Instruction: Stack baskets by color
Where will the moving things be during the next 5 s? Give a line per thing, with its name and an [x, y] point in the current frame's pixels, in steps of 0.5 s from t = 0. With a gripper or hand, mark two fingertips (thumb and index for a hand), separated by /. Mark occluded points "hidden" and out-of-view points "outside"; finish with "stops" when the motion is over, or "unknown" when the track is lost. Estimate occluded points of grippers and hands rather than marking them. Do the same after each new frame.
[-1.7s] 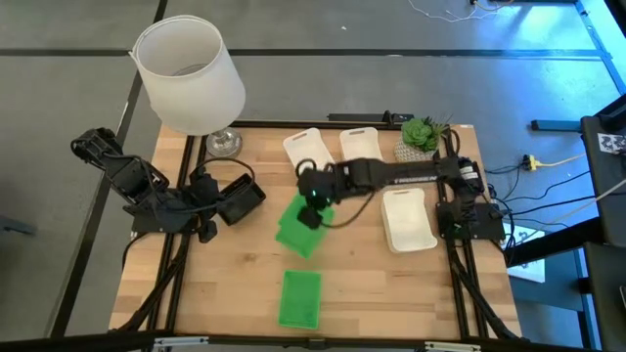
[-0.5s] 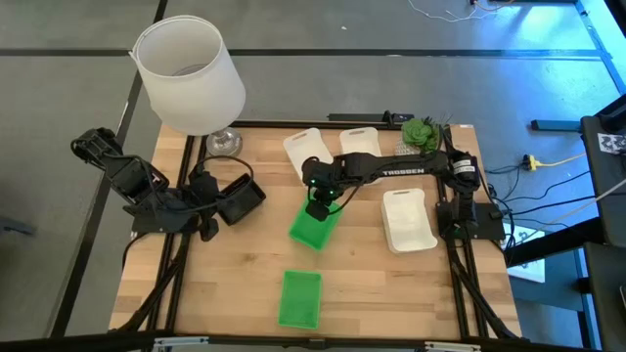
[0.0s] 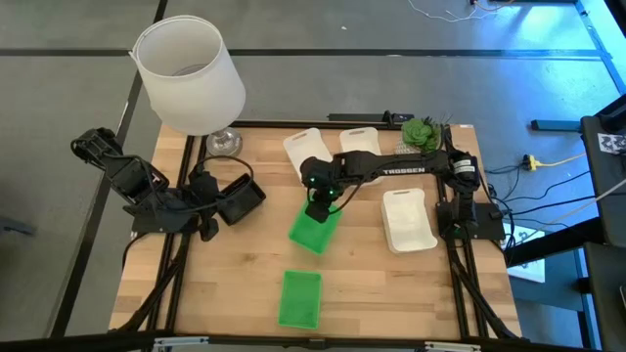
robot's right gripper: [316, 202]/[316, 201] [315, 203]/[317, 199] [314, 202]/[318, 198] [316, 198]/[316, 198] [316, 200]/[316, 200] [308, 206]/[308, 206] [308, 243]/[308, 241] [303, 269]/[303, 262] [301, 279]/[300, 272] stops

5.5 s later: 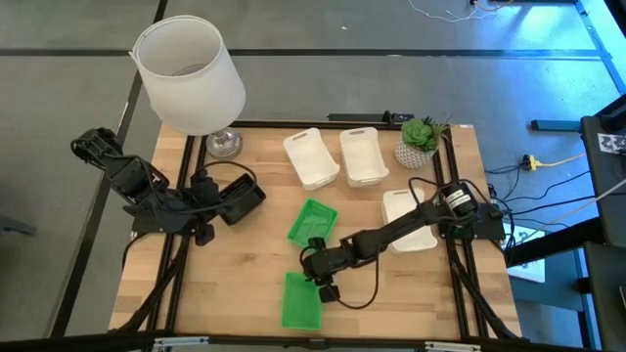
green basket: [313, 225] [317, 229] [317, 229] [317, 229] [317, 229] [314, 233] [310, 239] [308, 244] stops
green basket: [313, 226] [317, 230] [317, 230] [317, 230] [317, 230] [314, 234] [310, 240] [308, 245] stops
green basket: [302, 300] [310, 299] [297, 292] [303, 261] [310, 236] [313, 230] [309, 236] [305, 241] [302, 241] stops
robot's right gripper: [306, 280]/[304, 274] [305, 277]/[305, 276] [299, 271]/[299, 271] [308, 235]/[308, 235] [322, 204]/[322, 204] [319, 209]/[319, 209] [317, 217]/[317, 216] [309, 224]/[310, 222] [307, 219]/[307, 219] [298, 219]/[298, 219] [301, 223]/[301, 223]

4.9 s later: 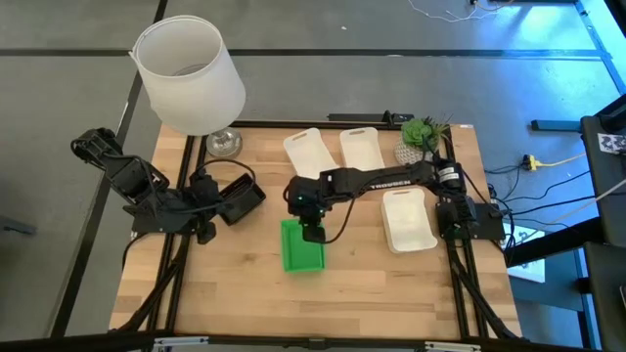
green basket: [305, 246] [305, 247] [306, 252] [306, 256] stops
green basket: [305, 247] [305, 248] [306, 253] [306, 257] stops
green basket: [301, 244] [304, 245] [305, 251] [306, 256] stops
robot's left gripper: [234, 209]/[234, 209] [234, 209]/[234, 209] [234, 209]/[234, 209] [234, 209]/[234, 209] [234, 209]/[234, 209] [240, 185]/[240, 185] [243, 176]/[243, 176] stops
robot's right gripper: [300, 222]/[300, 222] [300, 228]/[300, 223] [300, 232]/[300, 226] [298, 232]/[298, 232] [318, 195]/[318, 195] [370, 162]/[370, 162] [366, 174]/[366, 172] [361, 181]/[359, 171] [361, 180]/[360, 170] [360, 182]/[360, 173] [354, 180]/[353, 171]

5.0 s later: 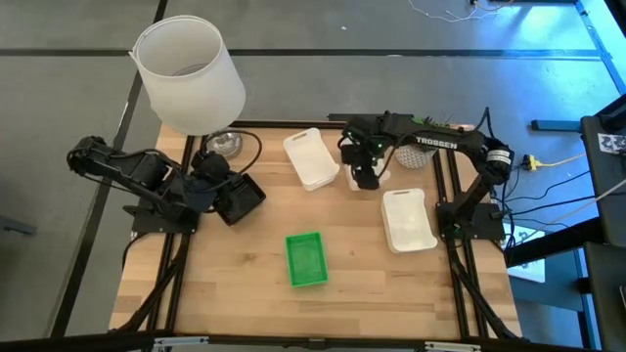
white basket: [365, 159] [365, 160] [364, 159] [365, 154] [354, 133] [326, 134] [319, 145] [321, 146] [320, 143] [320, 142] [319, 151]
hand on the left: outside outside outside outside outside outside [60, 176]/[58, 192] [8, 8]/[13, 19] outside outside outside
robot's right gripper: [354, 180]/[353, 171] [359, 188]/[358, 179] [358, 189]/[357, 181] [358, 180]/[358, 180] [349, 162]/[349, 162] [321, 168]/[321, 168] [320, 177]/[320, 177] [323, 179]/[321, 173] [321, 177]/[321, 177] [323, 173]/[323, 173] [327, 179]/[327, 179]

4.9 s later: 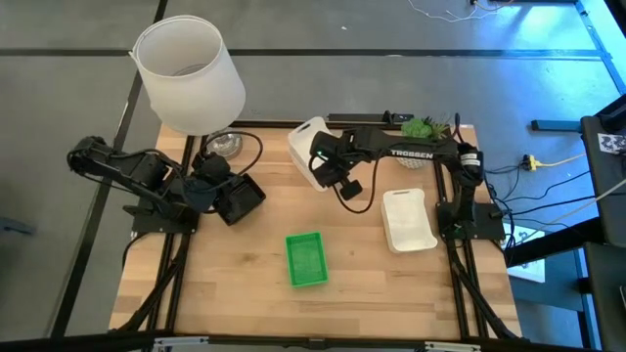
white basket: [409, 221] [409, 221] [409, 221] [409, 221] [409, 221] [409, 221] [409, 221] [409, 221] [409, 221] [400, 215] [378, 193]
robot's left gripper: [244, 179]/[244, 179] [244, 179]/[244, 179] [244, 180]/[244, 180] [244, 182]/[244, 182] [253, 191]/[253, 191] [266, 195]/[266, 195] [270, 193]/[270, 193] stops
robot's right gripper: [327, 178]/[327, 178] [327, 181]/[325, 178] [330, 176]/[327, 169] [347, 184]/[345, 177] [375, 194]/[374, 187] [403, 198]/[403, 192] [399, 200]/[398, 196] [396, 196]/[395, 186] [391, 199]/[389, 189] [383, 199]/[383, 199] [359, 160]/[359, 160]

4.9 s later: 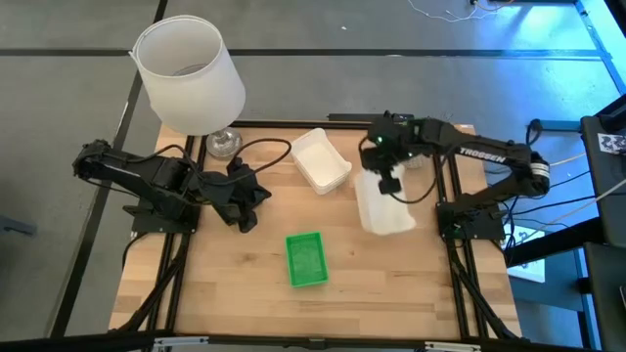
white basket: [383, 200] [357, 165] [340, 140] [337, 136] [335, 143] [334, 149] [330, 154] stops
hand on the right: outside outside [351, 348]/[345, 337] [348, 348]/[341, 337] [342, 349]/[335, 339] [338, 348]/[331, 338] [338, 349]/[330, 340] [335, 349]/[328, 338] [336, 349]/[331, 337] outside outside
robot's right gripper: [367, 170]/[367, 170] [326, 127]/[326, 127] [318, 120]/[318, 120] [316, 108]/[316, 108] [312, 122]/[312, 122] [308, 124]/[308, 124] [310, 128]/[310, 128] [311, 132]/[308, 126] [306, 121]/[306, 116] [303, 125]/[303, 125] [307, 123]/[307, 123]

